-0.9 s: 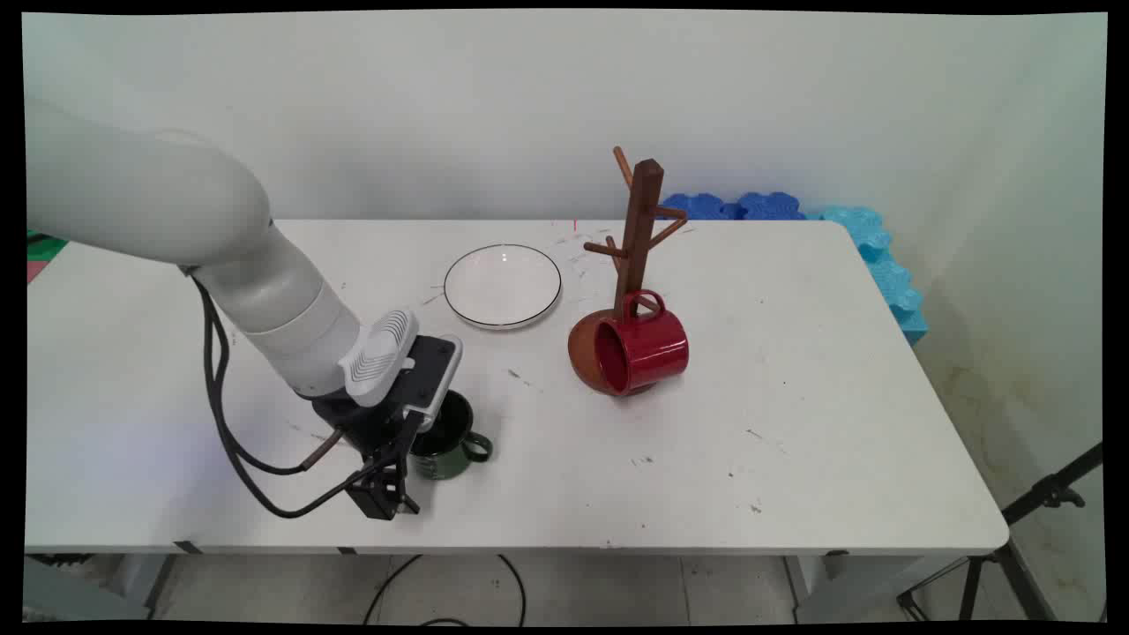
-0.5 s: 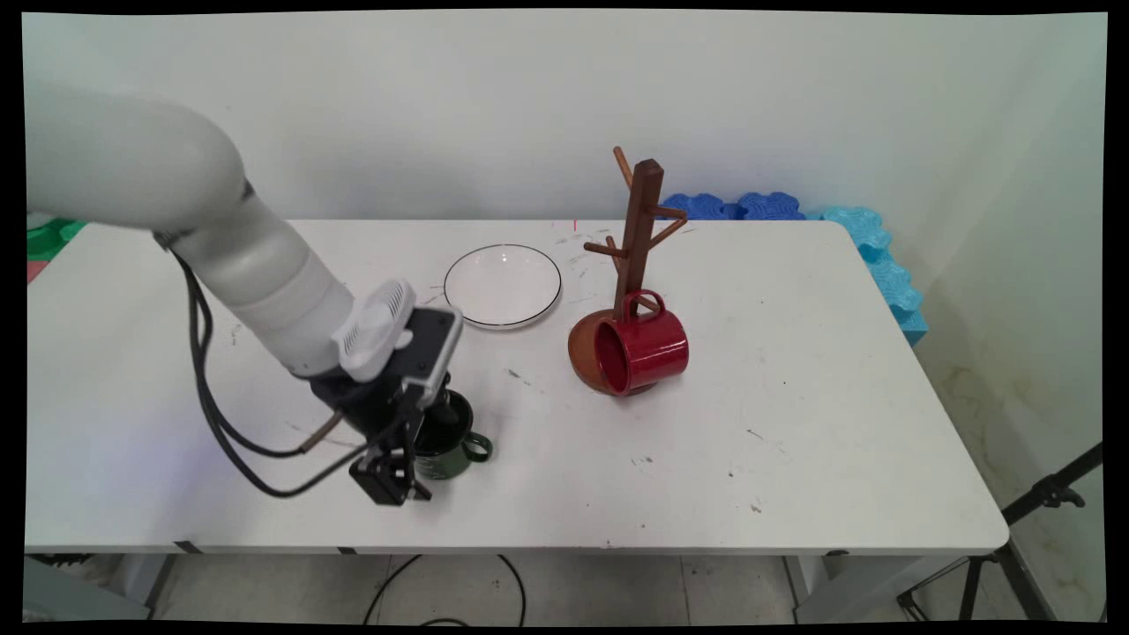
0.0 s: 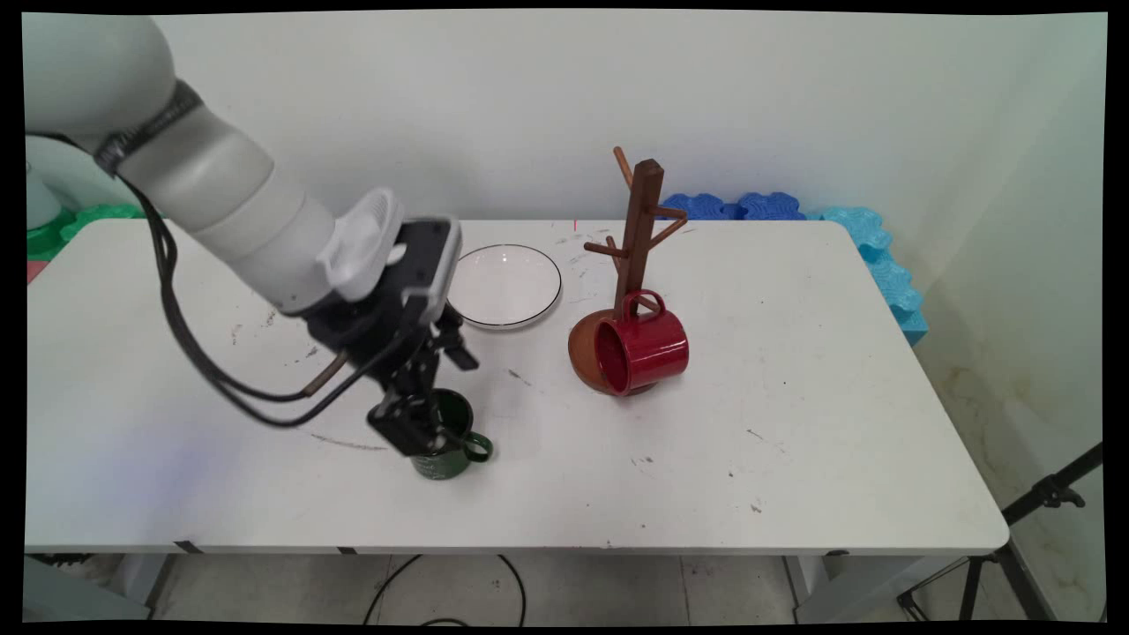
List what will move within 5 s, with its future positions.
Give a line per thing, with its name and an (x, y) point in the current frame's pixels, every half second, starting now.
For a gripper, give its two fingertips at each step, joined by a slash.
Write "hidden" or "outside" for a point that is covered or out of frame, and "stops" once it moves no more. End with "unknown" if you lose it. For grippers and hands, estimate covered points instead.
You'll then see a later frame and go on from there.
red mug: (642, 346) (642, 346) (642, 346) (642, 346) (642, 346) (642, 346) (642, 346) (642, 345) (643, 342) (652, 344) (668, 357)
robot gripper: (444, 444)/(473, 365) (536, 398)/(529, 322) (576, 398)/(554, 329) (613, 400)/(577, 340) (626, 399)/(586, 346) (644, 396)/(601, 349) (663, 393)/(618, 349) (672, 384)/(639, 354) (673, 372)/(660, 360) (681, 376)/(672, 365) (696, 390)/(688, 379)

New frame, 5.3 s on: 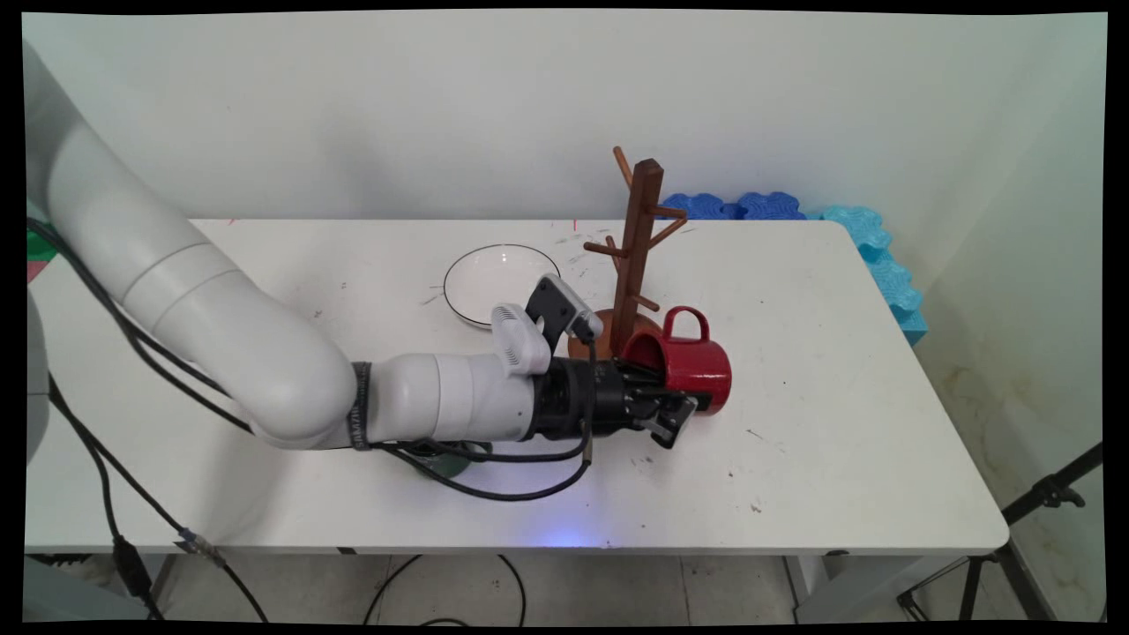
red mug: (679, 369) (661, 375) (623, 356) (583, 335) (536, 315) (470, 297) (455, 303) (466, 320) (482, 340) (495, 345) (494, 340)
robot gripper: (707, 402)/(699, 392) (688, 415)/(680, 403) (644, 400)/(638, 387) (598, 382)/(595, 369) (545, 363)/(544, 351) (471, 342)/(473, 330) (449, 342)/(453, 330) (454, 353)/(459, 342) (470, 368)/(475, 357) (484, 375)/(490, 363) (491, 407)/(503, 346)

